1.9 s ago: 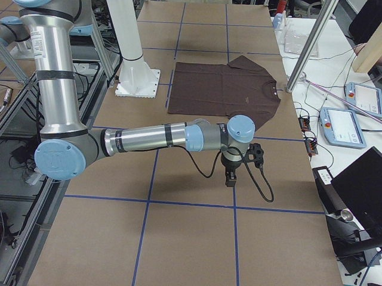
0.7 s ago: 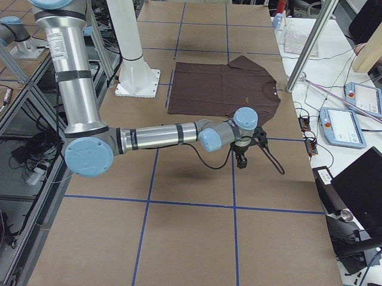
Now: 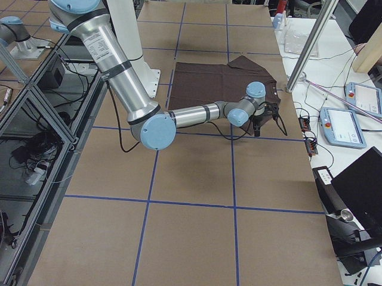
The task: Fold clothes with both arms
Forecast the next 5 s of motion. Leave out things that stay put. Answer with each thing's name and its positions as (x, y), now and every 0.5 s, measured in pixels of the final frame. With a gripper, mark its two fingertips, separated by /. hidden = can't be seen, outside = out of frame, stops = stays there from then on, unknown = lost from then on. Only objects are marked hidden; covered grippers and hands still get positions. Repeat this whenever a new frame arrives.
robot's left gripper: outside outside outside outside outside outside outside (221, 5)/(218, 7) (232, 25)/(233, 28) (237, 45)/(239, 50) (240, 52)/(243, 58)
robot's right gripper: (256, 123)/(256, 136) (255, 124)/(253, 134) (253, 128)/(251, 136) (253, 129)/(251, 136) (252, 130)/(252, 130) (253, 113)/(253, 113) (253, 99)/(253, 100) (252, 88)/(249, 95) (246, 87)/(242, 100) (242, 91)/(238, 105) (242, 92)/(237, 106)

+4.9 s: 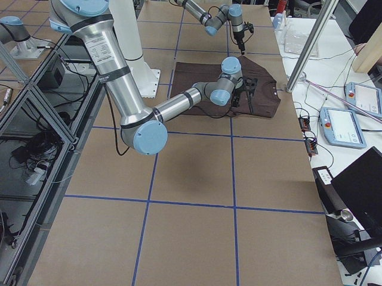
robot's left gripper: (240, 51)/(243, 57) (241, 54)/(243, 59) (241, 56)/(242, 58) (245, 58)/(245, 58) (244, 68)/(245, 68) (239, 70)/(241, 71) (219, 64)/(221, 66) (215, 63)/(216, 64) (214, 63)/(216, 65) (213, 64)/(215, 66) (209, 63)/(212, 64)
robot's right gripper: (242, 92)/(237, 106) (241, 92)/(237, 106) (241, 92)/(237, 106) (241, 94)/(237, 107) (240, 94)/(236, 108) (235, 91)/(230, 104) (196, 94)/(190, 107) (175, 104)/(168, 114) (173, 107)/(167, 116) (171, 108)/(170, 111) (171, 107)/(171, 108)

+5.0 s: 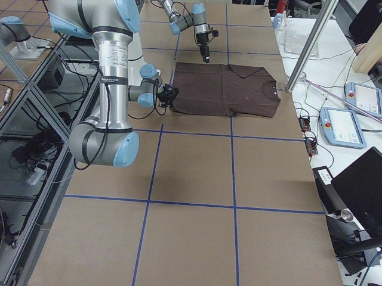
robot's left gripper: (208, 63)/(211, 64) (189, 62)/(191, 64) (181, 63)/(183, 65) (178, 63)/(180, 65) (176, 63)/(177, 66) (174, 65)/(174, 65) (171, 63)/(171, 63) (170, 63)/(171, 64) (174, 63)/(175, 65) stops

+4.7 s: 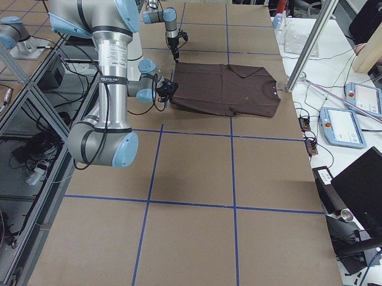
dark brown T-shirt: (222, 89) (222, 89) (222, 89) (221, 89) (216, 87) (221, 87) (229, 87) (237, 88) (239, 88) stops
robot's left gripper: (175, 61)/(177, 64) (175, 62)/(177, 65) (176, 64)/(177, 65) (176, 63)/(177, 63) (170, 55)/(170, 55) (180, 51)/(181, 51) (215, 54)/(215, 54) (241, 54)/(241, 54) (250, 58)/(250, 58) (254, 56)/(255, 58) (250, 53)/(251, 55)
robot's right gripper: (171, 100)/(171, 101) (171, 101)/(171, 101) (171, 101)/(171, 101) (171, 100)/(171, 101) (166, 97)/(165, 98) (179, 93)/(179, 94) (211, 94)/(211, 94) (239, 106)/(239, 106) (251, 110)/(250, 110) (257, 108)/(256, 109) (246, 98)/(241, 108)

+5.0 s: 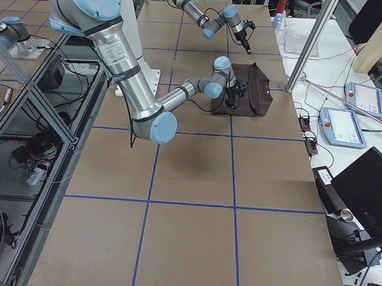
dark brown T-shirt: (241, 89) (241, 89) (241, 89) (241, 89) (241, 89) (224, 93) (201, 98) (186, 101) (186, 101) (187, 101) (191, 99)
robot's left gripper: (249, 53)/(251, 55) (246, 53)/(247, 55) (246, 53)/(247, 55) (246, 52)/(247, 54) (246, 52)/(248, 53) (246, 50)/(248, 52) (233, 48)/(235, 49) (220, 53)/(223, 53) (204, 66)/(207, 68) (197, 71)/(200, 73) (197, 71)/(199, 73)
robot's right gripper: (244, 98)/(238, 108) (227, 104)/(220, 114) (223, 108)/(216, 116) (220, 109)/(214, 115) (216, 111)/(216, 112) (204, 106)/(204, 106) (163, 89)/(163, 89) (148, 88)/(144, 93) (169, 79)/(159, 90) (176, 76)/(166, 87) (176, 77)/(166, 87)

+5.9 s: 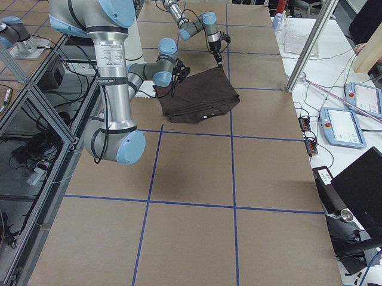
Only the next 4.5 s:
dark brown T-shirt: (198, 97) (215, 92) stops
robot's left gripper: (214, 68)/(214, 68) (245, 71)/(245, 71) (241, 65)/(243, 67) (230, 58)/(233, 59) stops
robot's right gripper: (178, 74)/(168, 85) (182, 74)/(173, 85) (191, 79)/(183, 90) (190, 87)/(185, 97) (185, 93)/(181, 103) (182, 102)/(179, 111) (181, 99)/(178, 108) (183, 97)/(177, 103) (183, 98)/(177, 103) (180, 99)/(180, 99)

